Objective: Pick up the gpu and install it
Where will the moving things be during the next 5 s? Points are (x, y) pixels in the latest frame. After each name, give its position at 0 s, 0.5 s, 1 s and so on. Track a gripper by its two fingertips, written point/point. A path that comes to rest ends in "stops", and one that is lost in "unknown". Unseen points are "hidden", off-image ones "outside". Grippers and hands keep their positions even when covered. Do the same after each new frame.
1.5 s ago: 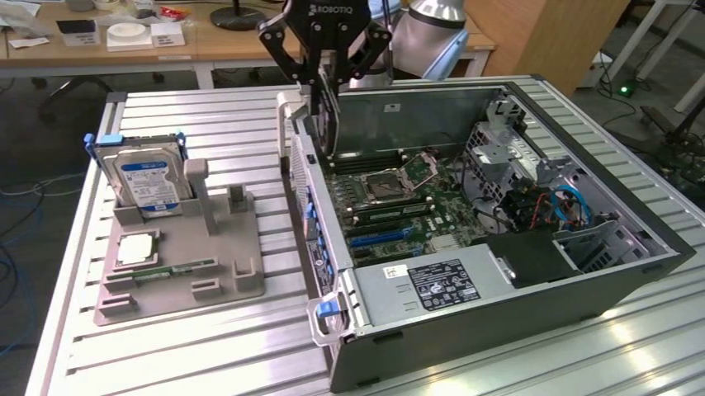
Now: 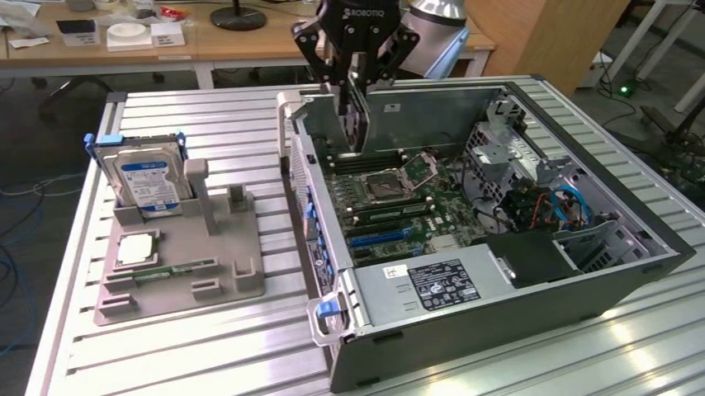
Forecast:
graphics card: (356, 107) (368, 106) (380, 106) (391, 105) (403, 105) (414, 104) (423, 103) (428, 103) stops
gripper: (354, 112)/(339, 113) (367, 111)/(353, 112) (378, 111)/(364, 112) (388, 110)/(374, 111) (400, 110)/(386, 111) (410, 110)/(397, 111) (418, 110)/(405, 110) (426, 110)/(413, 110) stops

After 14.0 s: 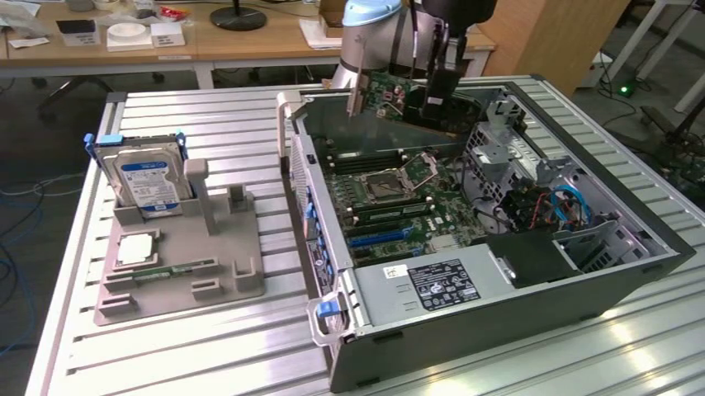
graphics card: (416, 102) (416, 104) (415, 105) (416, 107) (417, 109) (418, 111) (419, 113) (420, 116) (420, 126) (421, 135) (419, 138)
gripper: (428, 110)/(428, 118) (427, 111)/(428, 119) (426, 111)/(428, 119) (426, 111)/(429, 119) (428, 112)/(432, 120) (431, 112)/(435, 120) (431, 113)/(436, 122) (430, 118)/(435, 126) (429, 125)/(434, 133) (432, 135)/(437, 144) (431, 141)/(437, 149)

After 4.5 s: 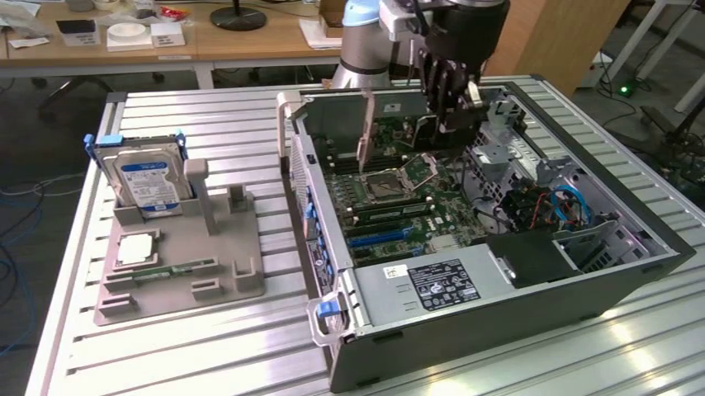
graphics card: (421, 135) (419, 138) (417, 141) (415, 144) (412, 147) (410, 151) (407, 155) (404, 162) (401, 168) (398, 175) (396, 180)
gripper: (432, 135)/(437, 144) (431, 141)/(437, 149) (430, 142)/(435, 151) (428, 144)/(433, 153) (424, 146)/(429, 154) (420, 148)/(425, 157) (418, 153)/(423, 162) (412, 159)/(416, 168) (412, 167)/(416, 176) (411, 174)/(416, 183) (409, 179)/(413, 189)

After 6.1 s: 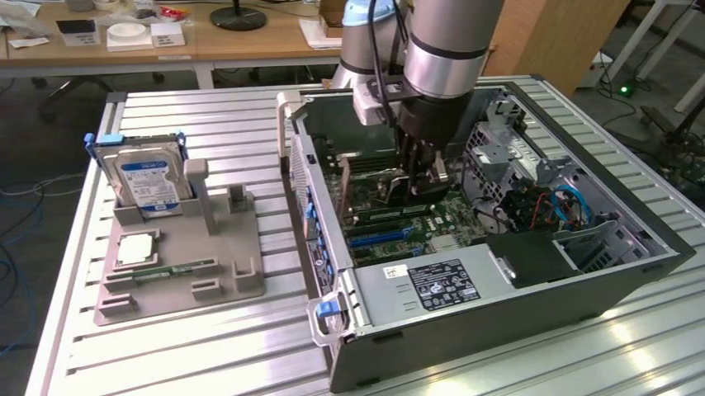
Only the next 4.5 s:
graphics card: (392, 191) (390, 198) (389, 203) (387, 206) (384, 209) (379, 211) (378, 213) stops
gripper: (405, 191)/(410, 201) (404, 197)/(408, 206) (403, 202)/(407, 211) (401, 204)/(405, 214) (399, 208)/(403, 217) (393, 208)/(398, 217) (393, 211)/(397, 220) (393, 213)/(397, 222) stops

